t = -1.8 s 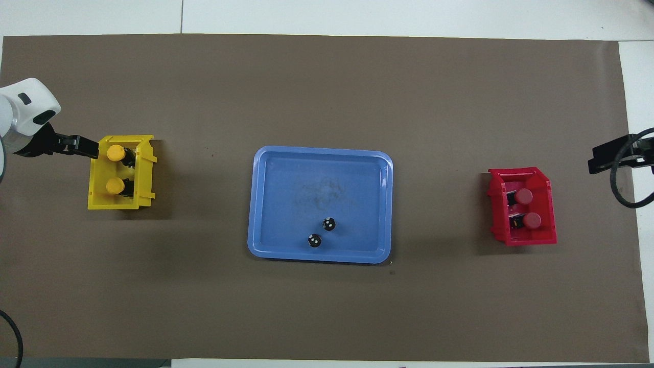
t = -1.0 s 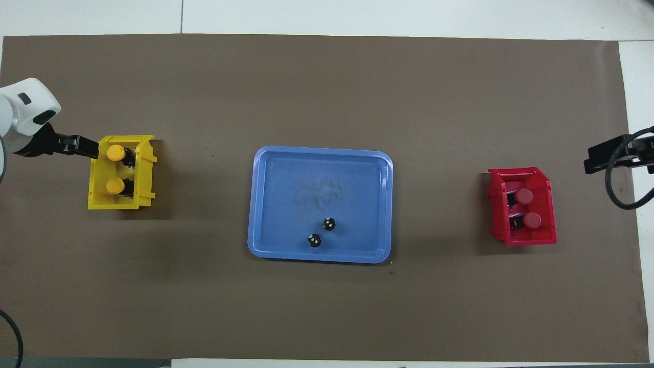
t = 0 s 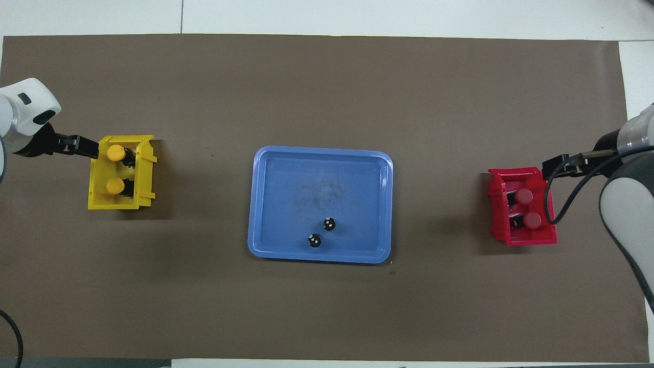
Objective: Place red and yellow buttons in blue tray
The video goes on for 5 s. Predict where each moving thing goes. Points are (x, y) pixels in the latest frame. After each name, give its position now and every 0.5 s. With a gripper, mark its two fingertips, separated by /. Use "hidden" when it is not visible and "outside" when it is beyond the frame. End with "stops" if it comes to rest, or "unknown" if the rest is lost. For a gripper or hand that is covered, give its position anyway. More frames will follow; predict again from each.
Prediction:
red button: (521, 196) (521, 196) (521, 196) (521, 196) (521, 196) (521, 196) (524, 185) (512, 160) (396, 160) hidden hidden
robot's left gripper: (93, 152)/(50, 149) (93, 152)/(50, 149) (93, 152)/(50, 149) (95, 153)/(52, 149) (121, 151)/(80, 144) (109, 136)/(68, 140) (112, 134)/(71, 138) (117, 133)/(78, 137) (130, 138)/(97, 142) (132, 146)/(101, 150) (129, 149)/(104, 152)
robot's right gripper: (589, 170)/(547, 173) (551, 181)/(519, 183) (548, 189)/(519, 192) (541, 189)/(512, 192) (538, 192)/(512, 195) (534, 194)/(512, 197) (538, 189)/(521, 191) (530, 156)/(510, 159) (408, 154)/(389, 154) (345, 161)/(328, 159) (340, 171)/(324, 170)

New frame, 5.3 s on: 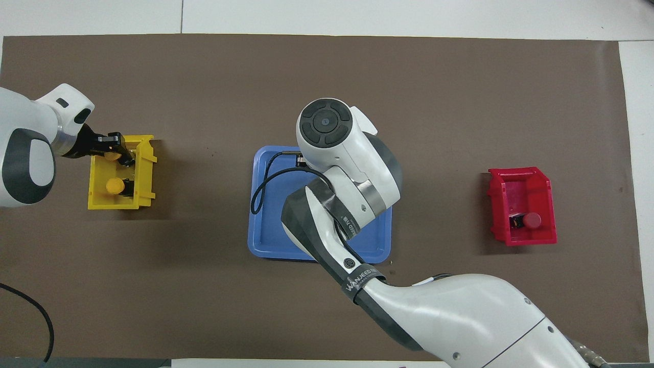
red button: (527, 221) (527, 221) hidden (527, 221) (527, 221) (527, 221) (527, 221) (527, 221) (527, 221) (527, 221) (526, 205)
yellow button: (119, 156) (80, 124) (200, 121) (281, 141) (294, 157) (301, 164) stops
robot's left gripper: (120, 148)/(104, 150) (79, 115)/(59, 117) (203, 109)/(185, 113) (288, 132)/(271, 135) (302, 149)/(286, 152) (305, 156)/(289, 160) (314, 152)/(279, 160) (219, 139)/(175, 143) (121, 128)/(79, 129) (115, 155)/(87, 156) (126, 174)/(98, 175)
robot's right gripper: (339, 171)/(323, 170) (346, 165)/(316, 162) (477, 155)/(440, 156) (553, 201)/(520, 206) (548, 212)/(518, 216) (551, 212)/(524, 218) (547, 215)/(521, 220) (544, 218)/(520, 223) (542, 220)/(520, 225) (538, 223)/(521, 227) (544, 209)/(527, 213)

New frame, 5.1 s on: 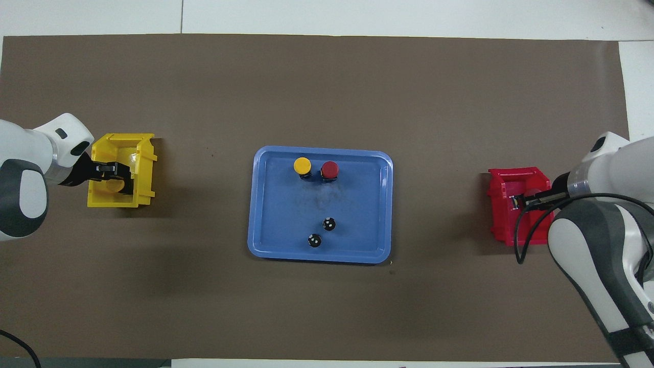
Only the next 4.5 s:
red button: (525, 201) hidden hidden hidden hidden hidden (369, 179) stops
yellow button: (120, 185) (120, 185) (105, 172) (163, 142) (257, 155) (284, 172) (281, 173) stops
robot's left gripper: (126, 175)/(99, 175) (131, 180)/(105, 181) (115, 169)/(98, 169) (181, 131)/(162, 132) (267, 149)/(250, 150) (291, 163)/(275, 164) (288, 165)/(272, 167) (290, 160)/(262, 164) (259, 147)/(225, 152) (146, 129)/(98, 132)
robot's right gripper: (540, 202)/(523, 206) (432, 168)/(413, 168) (379, 162)/(361, 162) (378, 177)/(362, 177) (377, 182)/(361, 183) (388, 180)/(354, 180) (431, 157)/(389, 152) (527, 152)/(477, 147) outside/(609, 161) outside/(623, 168)

